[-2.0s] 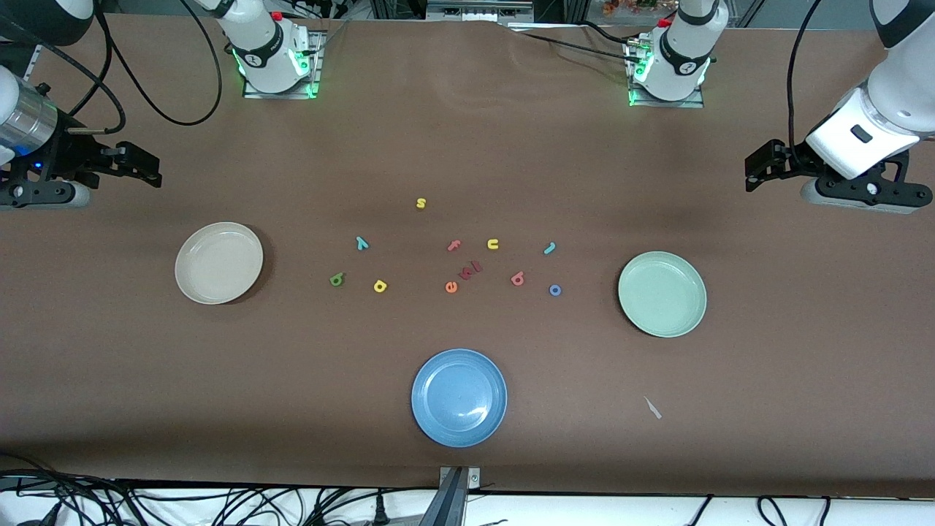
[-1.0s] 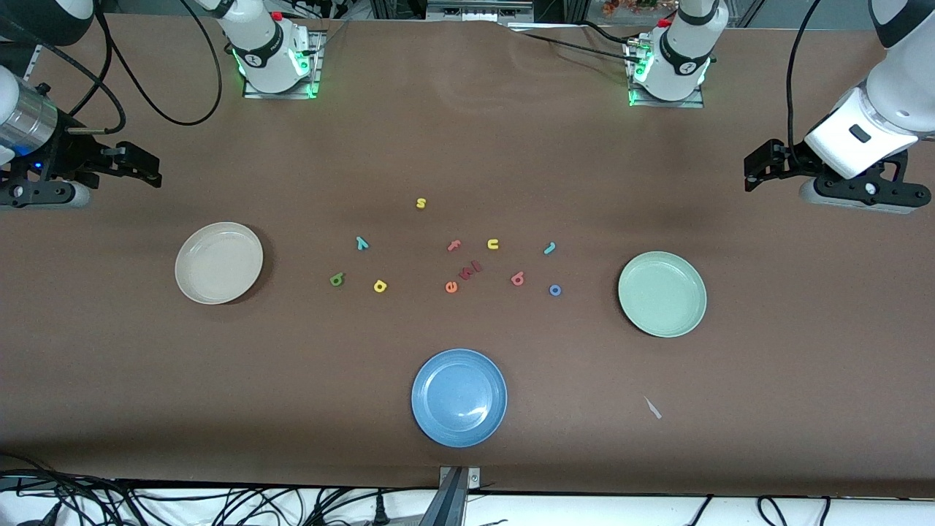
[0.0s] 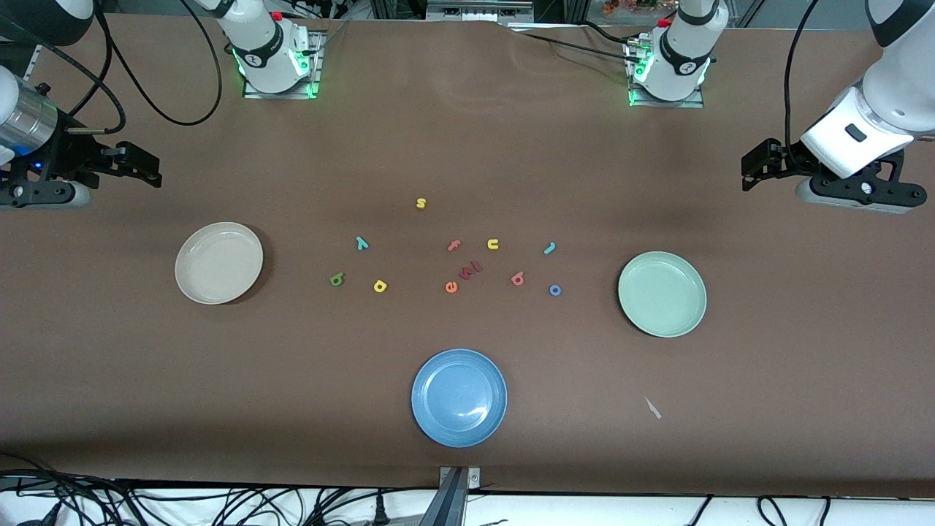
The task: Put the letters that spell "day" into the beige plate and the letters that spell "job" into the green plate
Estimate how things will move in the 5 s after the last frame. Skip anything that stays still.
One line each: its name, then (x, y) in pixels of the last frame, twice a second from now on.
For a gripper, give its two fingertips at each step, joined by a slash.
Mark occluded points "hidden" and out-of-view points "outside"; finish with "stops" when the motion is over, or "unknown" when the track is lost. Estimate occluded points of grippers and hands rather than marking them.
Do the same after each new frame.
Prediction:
robot's left gripper: (744, 185)/(802, 192) (744, 185)/(801, 192) (744, 185)/(801, 192) (744, 185)/(801, 192) (744, 185)/(801, 192) (744, 185)/(801, 192) (744, 185)/(801, 192) (744, 185)/(801, 192) (742, 184)/(800, 192) (710, 188)/(764, 199) (647, 213)/(696, 229)
robot's right gripper: (101, 184)/(157, 183) (101, 184)/(157, 183) (101, 184)/(157, 183) (101, 184)/(158, 182) (101, 184)/(158, 182) (101, 184)/(158, 182) (101, 184)/(158, 182) (101, 184)/(158, 182) (101, 184)/(158, 182) (106, 184)/(162, 182) (160, 193)/(214, 185)

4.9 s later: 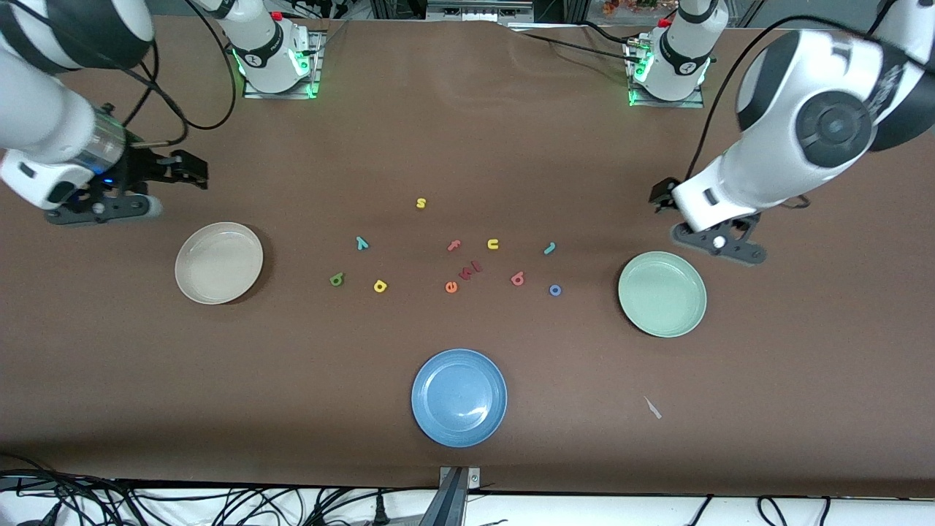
teal letter y: (361, 244) (361, 244) (361, 244) hidden hidden hidden hidden hidden hidden (225, 272) hidden
robot's left gripper: (657, 208)/(707, 223) (598, 229)/(646, 243) (566, 259)/(612, 267) (529, 268)/(570, 271) (536, 288)/(574, 289) (539, 293)/(564, 291) (542, 292)/(555, 290) (552, 290)/(562, 289) (625, 284)/(636, 284) (659, 273)/(670, 274) (654, 271)/(665, 272)
robot's right gripper: (150, 191)/(204, 185) (240, 230)/(286, 219) (308, 242)/(349, 236) (334, 246)/(370, 237) (344, 248)/(378, 239) (353, 248)/(372, 243) (360, 247)/(370, 244) (310, 256)/(321, 254) (251, 264)/(262, 265) (208, 265)/(230, 267) (246, 265)/(285, 270)

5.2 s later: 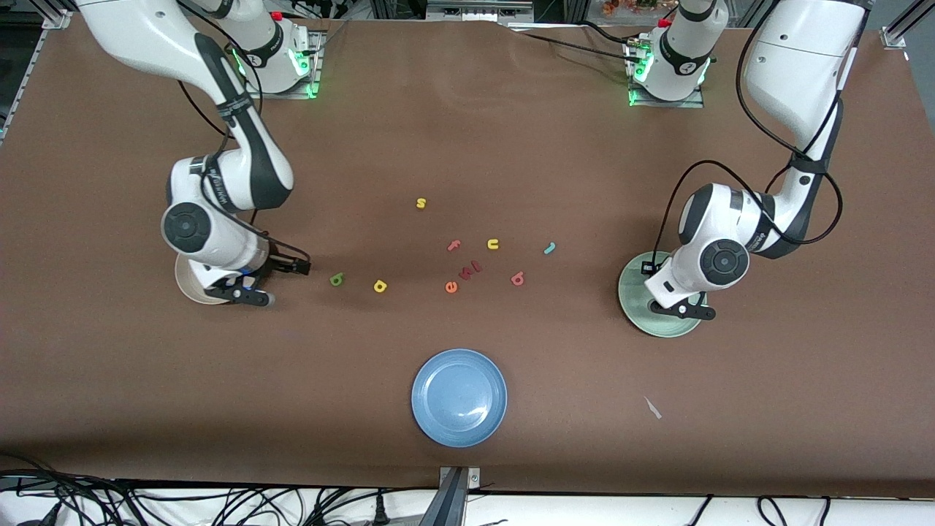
yellow letter a: (380, 286) (380, 286) hidden hidden hidden hidden hidden hidden hidden hidden (225, 238)
robot's left gripper: (652, 271)/(668, 273) (634, 261)/(675, 268) (575, 234)/(613, 250) (536, 225)/(569, 245) (530, 235)/(557, 254) (537, 241)/(557, 256) (542, 244)/(554, 253) (548, 249)/(551, 252) (574, 249)/(578, 251) (636, 261)/(640, 264) (662, 281)/(665, 284)
robot's right gripper: (265, 263)/(303, 271) (322, 268)/(358, 280) (361, 282)/(395, 294) (365, 282)/(399, 294) (366, 283)/(396, 294) (376, 288)/(387, 292) (377, 289)/(387, 292) (355, 288)/(365, 291) (273, 277)/(285, 277) (215, 261)/(227, 260) (217, 259)/(254, 258)

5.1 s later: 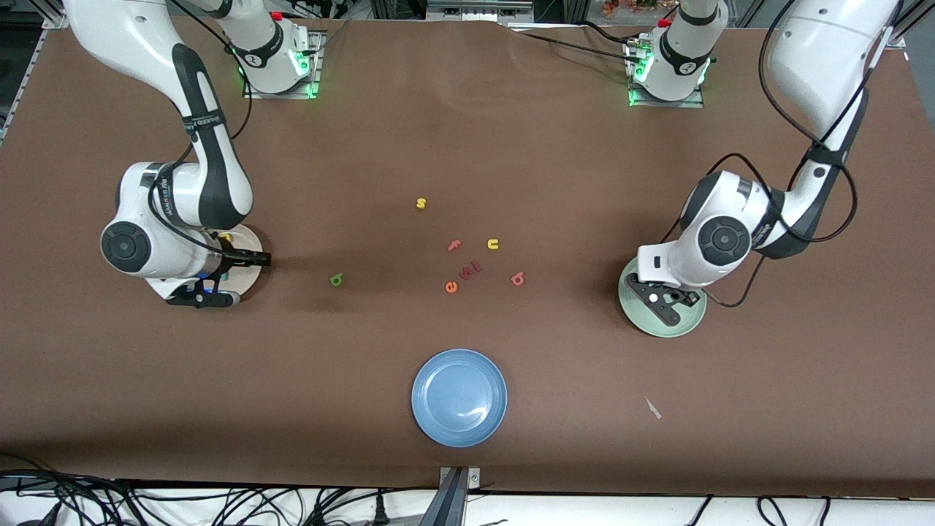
robot's left gripper: (655, 284)/(659, 287) (641, 295)/(644, 298) (638, 294)/(647, 304) (628, 264)/(656, 295) (609, 260)/(642, 285) (548, 260)/(587, 272) (517, 272)/(556, 274) (505, 277)/(543, 278) (500, 278)/(537, 279) (500, 276)/(528, 278) (509, 279)/(520, 279)
robot's right gripper: (225, 258)/(264, 260) (278, 255)/(311, 274) (317, 263)/(341, 291) (318, 267)/(335, 299) (325, 268)/(340, 301) (330, 268)/(344, 298) (335, 275)/(343, 293) (337, 280)/(342, 290) stops

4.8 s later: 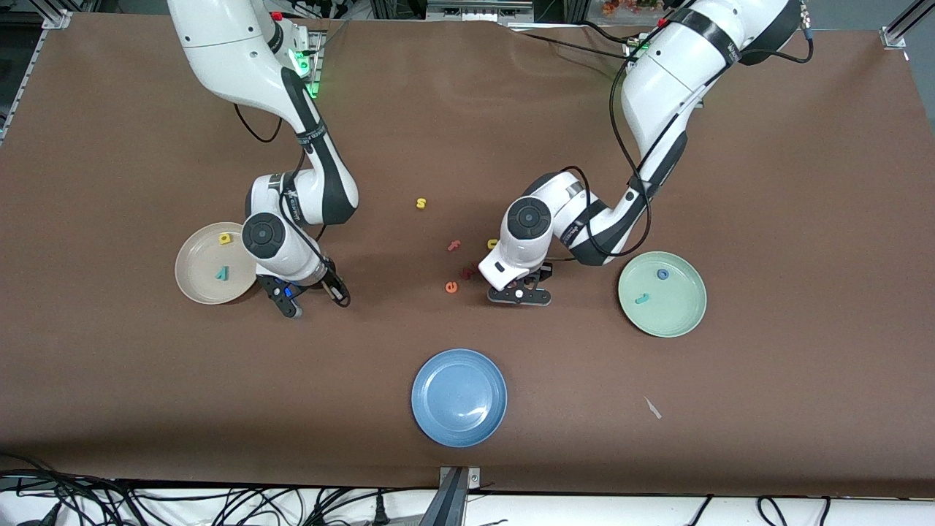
robot's left gripper: (505, 278)/(524, 279) (516, 279)/(527, 280) (551, 275)/(564, 276) (614, 281)/(626, 284) (680, 297)/(692, 304) (667, 301)/(677, 308) (661, 297)/(685, 312) (660, 287)/(699, 309) (688, 262)/(735, 284) (726, 259)/(778, 277) (753, 241)/(810, 253)
robot's right gripper: (335, 282)/(341, 290) (330, 282)/(338, 290) (273, 283)/(284, 287) (232, 265)/(243, 268) (194, 257)/(217, 262) (207, 265)/(244, 271) (238, 262)/(278, 268) (223, 247)/(266, 251) (192, 236)/(240, 238) (149, 203)/(203, 200) (138, 196)/(194, 193)

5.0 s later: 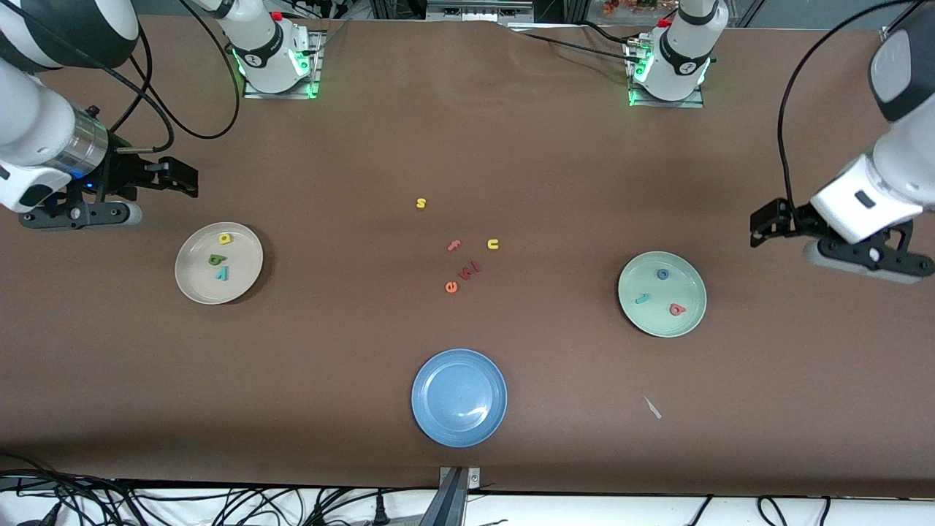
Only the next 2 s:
robot's left gripper: (753, 240)/(810, 251) (773, 204)/(832, 211) (764, 195)/(823, 204) stops
robot's right gripper: (138, 196)/(194, 192) (125, 190)/(182, 186) (111, 182)/(168, 179) (114, 174)/(171, 171) (101, 174)/(158, 173)

